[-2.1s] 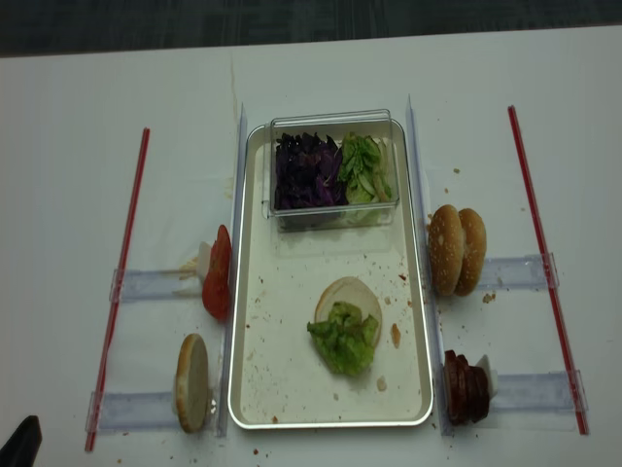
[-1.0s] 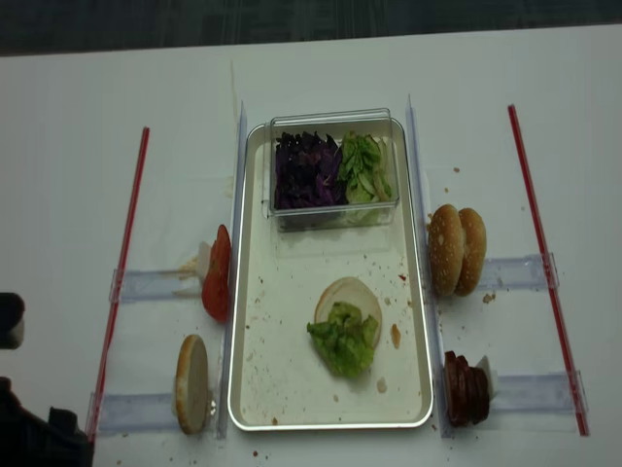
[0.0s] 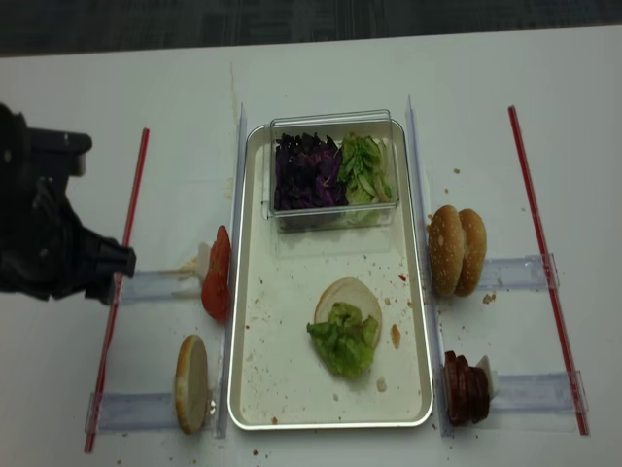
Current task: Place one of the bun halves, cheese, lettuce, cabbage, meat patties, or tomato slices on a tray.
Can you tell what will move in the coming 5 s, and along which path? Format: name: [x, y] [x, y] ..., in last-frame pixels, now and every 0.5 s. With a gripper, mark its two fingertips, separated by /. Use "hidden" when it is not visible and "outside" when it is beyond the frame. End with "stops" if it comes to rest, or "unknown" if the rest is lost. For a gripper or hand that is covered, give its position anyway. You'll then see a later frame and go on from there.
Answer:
overlapping red tomato slices: [221, 270] [221, 270] [221, 270] [221, 270] [221, 270] [221, 270] [221, 270] [221, 271] [221, 273] [227, 271] [244, 270]
black robot gripper: [110, 303]/[89, 297] [151, 295]/[132, 290] [193, 287]/[174, 283] [235, 280]/[216, 276] [234, 285]/[215, 281] [232, 286]/[214, 282] [232, 285]/[213, 281] [228, 283]/[214, 281] [224, 283]/[216, 282] [230, 281]/[222, 281] [247, 282]/[240, 283]

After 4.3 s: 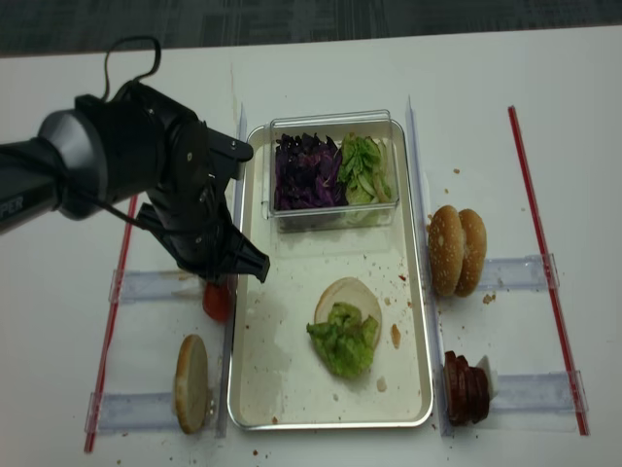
overlapping red tomato slices: [221, 271] [238, 271] [255, 270] [295, 269] [341, 275] [347, 288] [347, 296] [348, 295] [348, 299] [346, 306] [344, 314]
black robot gripper: [224, 281]/[216, 280] [241, 282]/[233, 282] [258, 283]/[251, 284] [301, 280]/[295, 286] [351, 281]/[346, 291] [357, 291]/[352, 301] [359, 299]/[354, 309] [360, 297]/[355, 307] [359, 302]/[354, 311] [356, 308]/[344, 317] [352, 314]/[333, 322]

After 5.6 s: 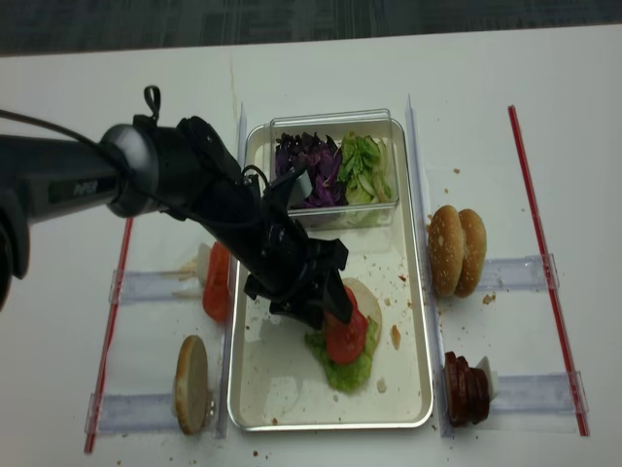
black robot gripper: [348, 321]/[320, 328] [339, 303]/[309, 306] [329, 285]/[298, 284] [320, 266]/[287, 262] [242, 262]/[206, 260] [161, 259]/[122, 259] [105, 281]/[66, 284] [87, 340]/[52, 348] [60, 424]/[26, 429] [41, 451]/[9, 454] [31, 428]/[3, 432]

